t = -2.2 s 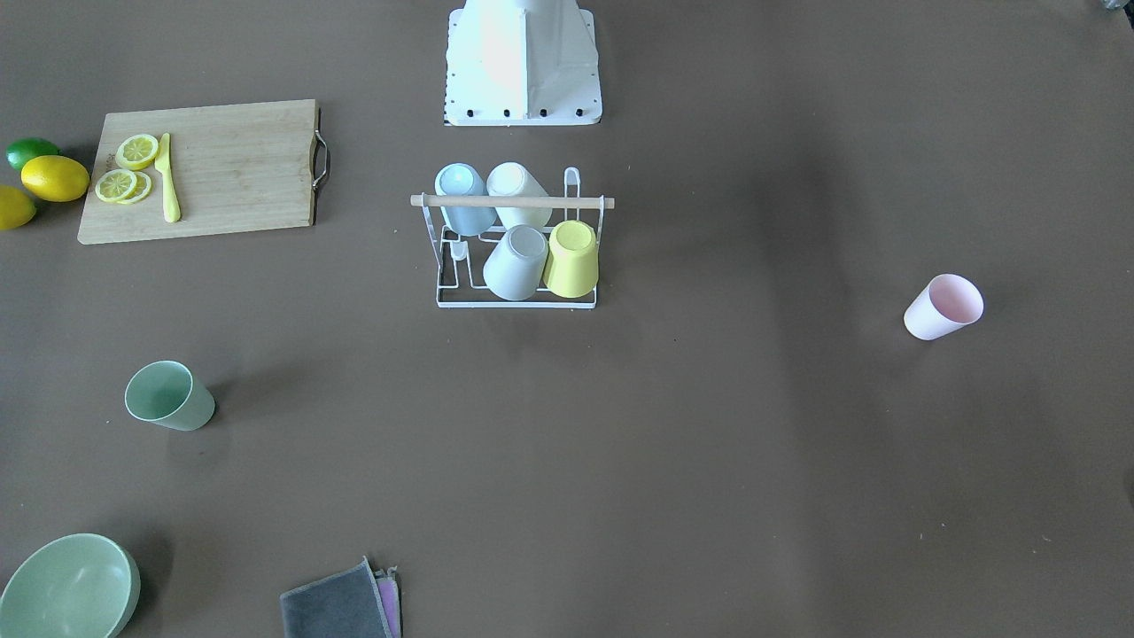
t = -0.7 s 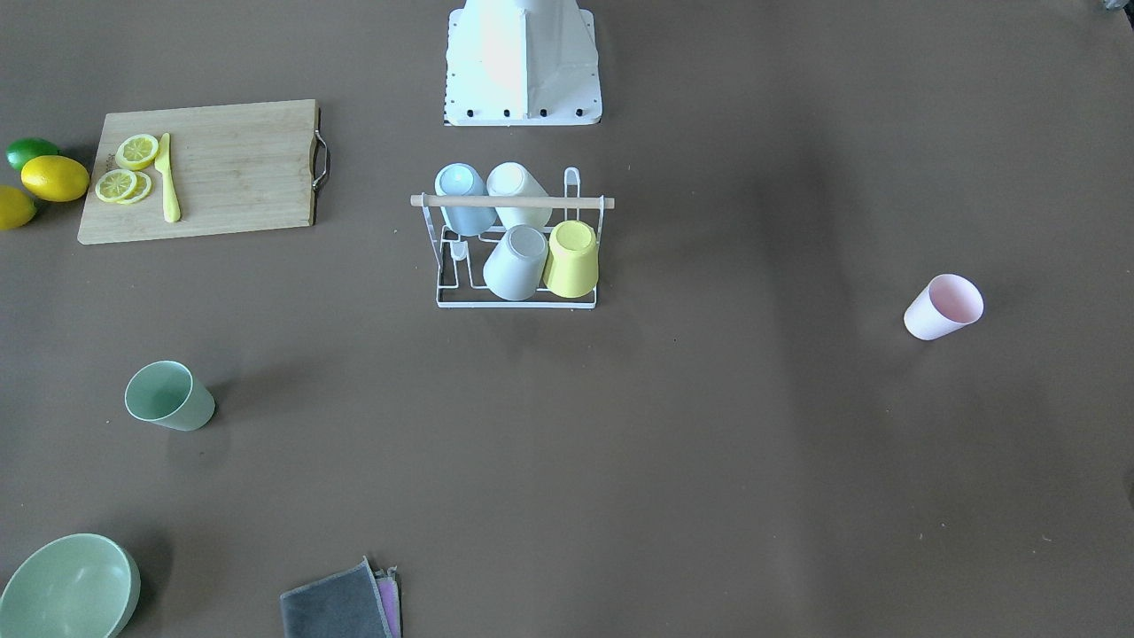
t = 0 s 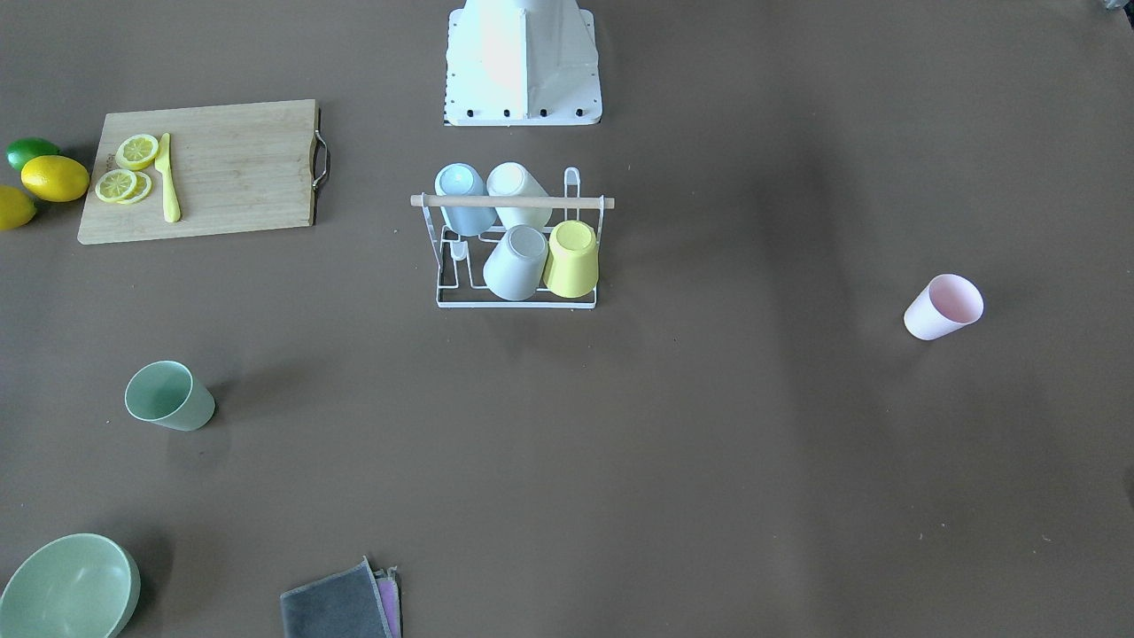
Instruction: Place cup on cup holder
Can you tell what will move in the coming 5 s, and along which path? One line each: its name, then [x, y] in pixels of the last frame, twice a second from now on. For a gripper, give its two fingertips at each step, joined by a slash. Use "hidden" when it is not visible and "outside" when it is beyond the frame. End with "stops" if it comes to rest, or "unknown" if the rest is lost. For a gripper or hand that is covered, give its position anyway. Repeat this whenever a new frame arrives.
robot's left gripper: outside outside outside outside outside outside outside/[1076, 305] [1067, 342]/[993, 340] [1047, 336]/[969, 330] [1045, 317]/[967, 312] [1022, 308]/[948, 304]
robot's right gripper: outside outside outside outside outside [54, 226]/outside [103, 246]/[24, 287] [159, 288]/[90, 334] [196, 324]/[138, 378] [206, 340]/[162, 402] [222, 358]/[194, 425]

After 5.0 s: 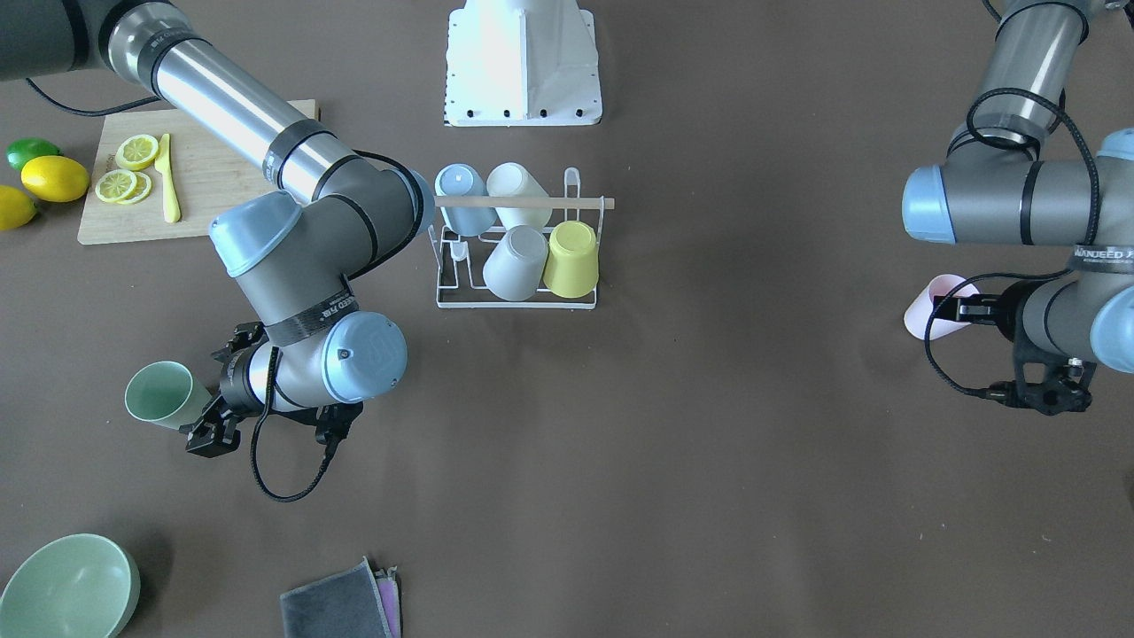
green cup: [170, 395] [170, 395] [169, 394] [168, 393] [167, 391] [166, 389] [165, 386] [163, 383] [153, 381] [143, 379] [133, 377]
robot's left gripper: [1020, 308]/[947, 304] [1000, 327]/[935, 315] [1007, 351]/[943, 337] [991, 367]/[926, 354] [943, 351]/[882, 339] [945, 346]/[886, 331] [960, 346]/[899, 329] [963, 341]/[904, 323] [952, 334]/[893, 315] [951, 326]/[894, 306] [954, 320]/[899, 300]
robot's right gripper: [222, 359]/[194, 426] [215, 367]/[194, 435] [204, 363]/[184, 429] [199, 360]/[179, 425] [195, 357]/[176, 422] [199, 355]/[181, 418] [197, 354]/[179, 417] [189, 352]/[170, 414] [173, 347]/[154, 409] [164, 348]/[144, 410] [157, 348]/[137, 410]

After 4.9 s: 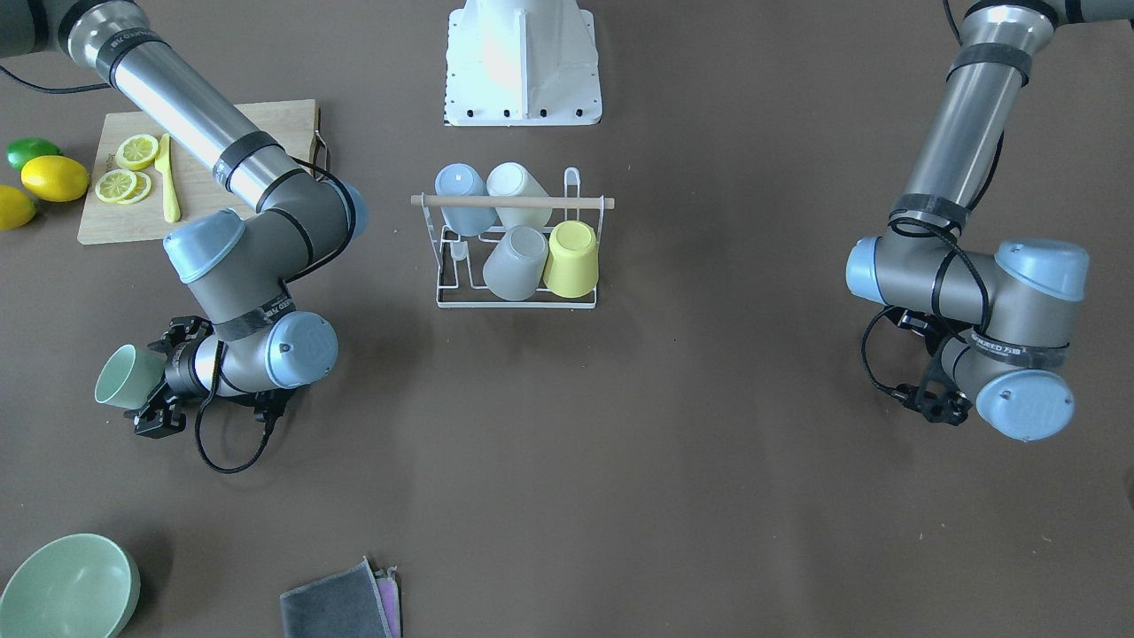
green cup: [135, 378] [128, 377] [122, 376] [104, 381] [76, 389] hidden hidden hidden [71, 328] [81, 308] [106, 270]
pink cup: hidden hidden hidden hidden [999, 276] [997, 306] [963, 306] [905, 284] [847, 262] [773, 209] [711, 154]
robot's left gripper: [954, 321]/[899, 300] [946, 315]/[905, 300] [947, 300]/[905, 286] [986, 304]/[940, 284] [1025, 303]/[971, 278] [1024, 326]/[968, 296] [997, 378]/[937, 346] [913, 391]/[853, 356] [847, 319]/[798, 274] [783, 253]/[737, 206] [702, 186]/[657, 144]
robot's right gripper: [159, 348]/[139, 410] [147, 355]/[132, 401] [146, 357]/[132, 402] [140, 361]/[125, 407] [94, 374]/[72, 423] [48, 359]/[11, 409] [75, 317]/[37, 367] [103, 296]/[68, 347] [101, 303]/[67, 357] [108, 284]/[83, 345] [142, 234]/[118, 299]

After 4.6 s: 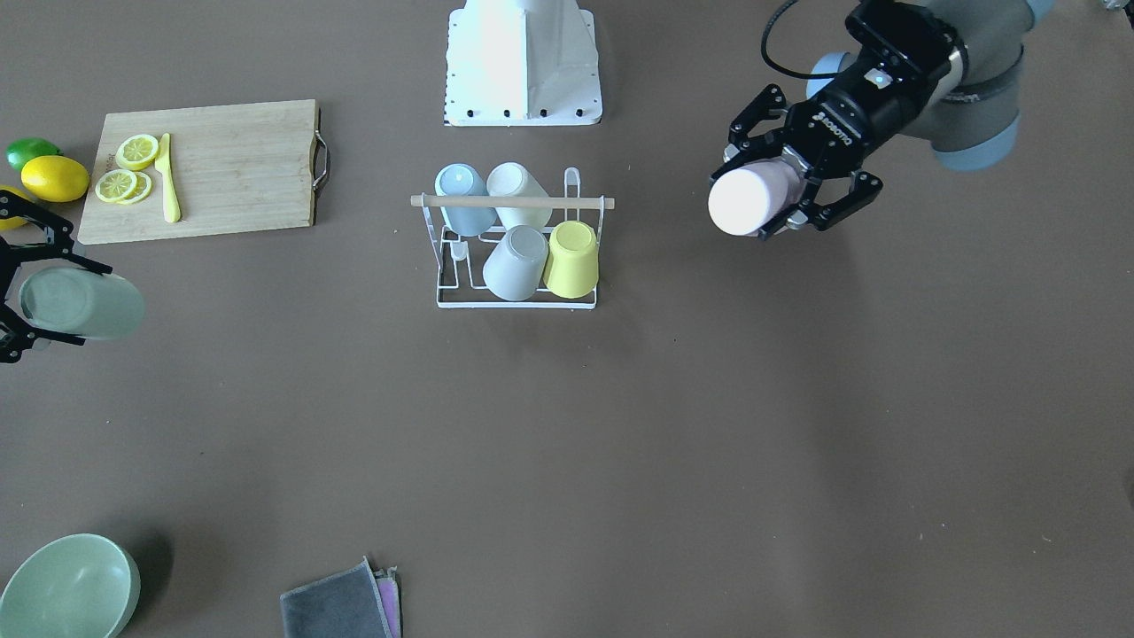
green cup: [83, 303] [113, 260] [195, 243] [306, 242] [399, 231] [474, 221] [467, 230] [460, 240] stops
pink cup: [755, 195] [697, 141] [660, 117] [632, 109] [603, 115] [575, 127] [570, 136] [565, 146] [566, 155] [569, 164] [571, 173]
robot's left gripper: [756, 238]/[711, 192] [692, 169]/[648, 129] [662, 119]/[619, 86] [624, 128]/[584, 97] [589, 131]/[550, 100] [577, 149]/[538, 120] [564, 161]/[526, 133] [563, 169]/[526, 141] [565, 177]/[528, 151] [569, 186]/[532, 161] [577, 195]/[537, 169]
robot's right gripper: [112, 275]/[89, 338] [147, 224]/[122, 289] [226, 224]/[198, 285] [382, 218]/[359, 271] [471, 199]/[452, 248] [493, 202]/[476, 248] [499, 212]/[482, 258] [479, 223]/[462, 268] [473, 224]/[456, 269] [475, 222]/[458, 266] [474, 211]/[451, 272]

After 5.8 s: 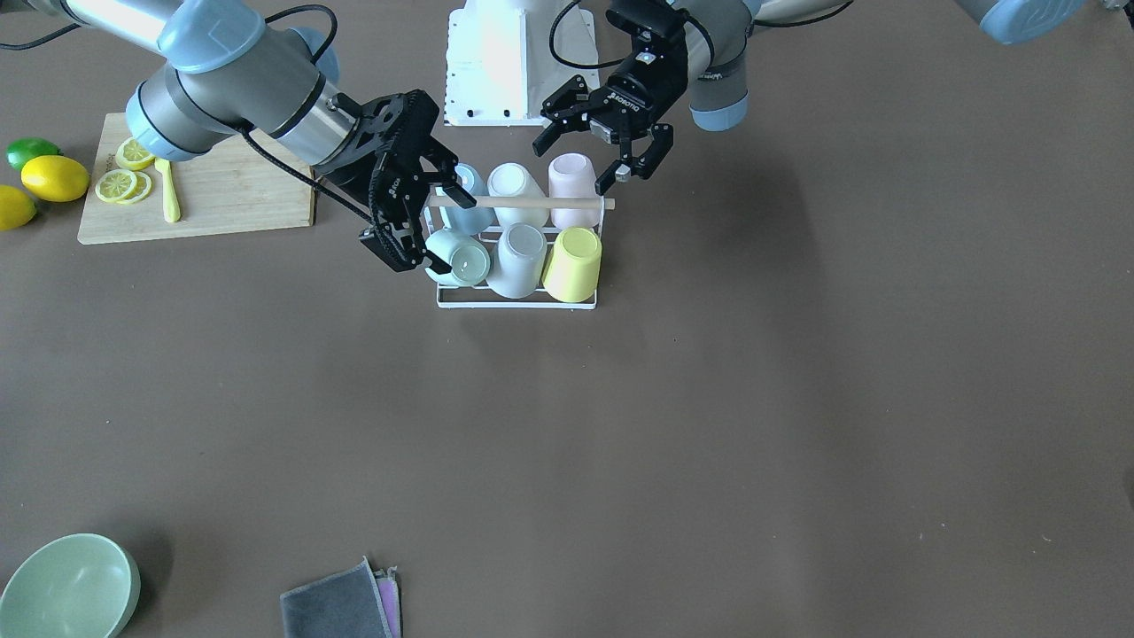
robot's left gripper: [594, 193]/[536, 158] [597, 240]/[542, 200] [614, 268]/[560, 226] [663, 319]/[611, 274] [828, 361]/[756, 323] [1012, 336]/[929, 325] [1112, 273]/[1037, 275] outside/[1129, 219] outside outside outside
robot's right gripper: [475, 210]/[451, 271] [473, 208]/[448, 269] [414, 213]/[379, 278] [250, 277]/[189, 332] [72, 302]/outside outside outside outside stops

